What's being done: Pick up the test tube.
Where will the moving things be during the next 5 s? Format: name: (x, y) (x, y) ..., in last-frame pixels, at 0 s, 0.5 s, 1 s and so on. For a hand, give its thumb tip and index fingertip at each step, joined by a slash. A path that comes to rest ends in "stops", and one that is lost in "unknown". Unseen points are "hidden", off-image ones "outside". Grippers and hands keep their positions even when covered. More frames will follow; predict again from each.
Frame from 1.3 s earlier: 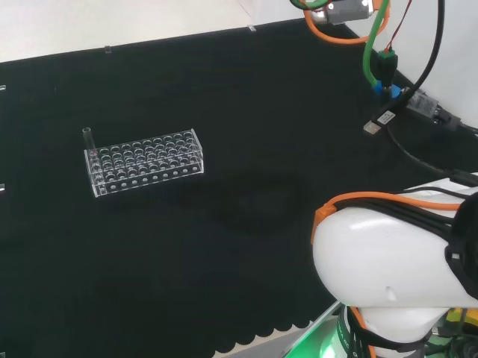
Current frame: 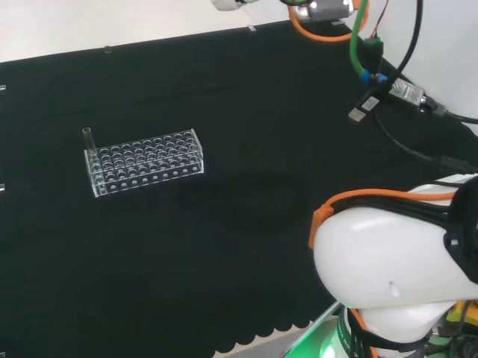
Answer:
five-fingered robot hand: (217, 6)/(222, 0) (194, 21)/(198, 1) (171, 36)/(175, 1) (148, 50)/(150, 5) (123, 68)/(124, 27) (102, 89)/(100, 55) (89, 113)/(87, 83) (82, 132)/(80, 106) (76, 136)/(74, 112) (80, 146)/(77, 125) (82, 152)/(79, 132)

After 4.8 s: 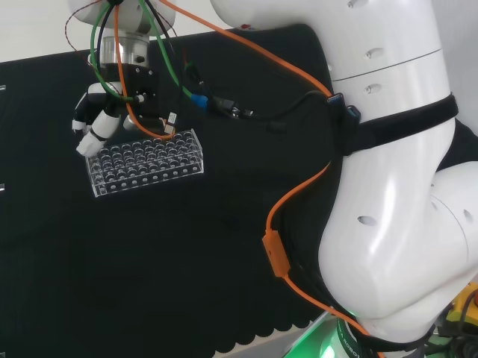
clear test tube: (93, 153) (93, 153) (93, 153) (91, 152) (91, 153) (92, 152) (91, 149) (90, 146) (89, 142) (87, 136) (86, 128)
five-fingered robot hand: (82, 151)/(78, 132) (82, 152)/(79, 133) (82, 151)/(81, 134) (79, 143)/(80, 133) (83, 146)/(82, 135) (85, 147)/(82, 134) (84, 143)/(80, 130) (82, 139)/(77, 126) (81, 135)/(76, 123) (80, 129)/(74, 116) (79, 121)/(73, 108)

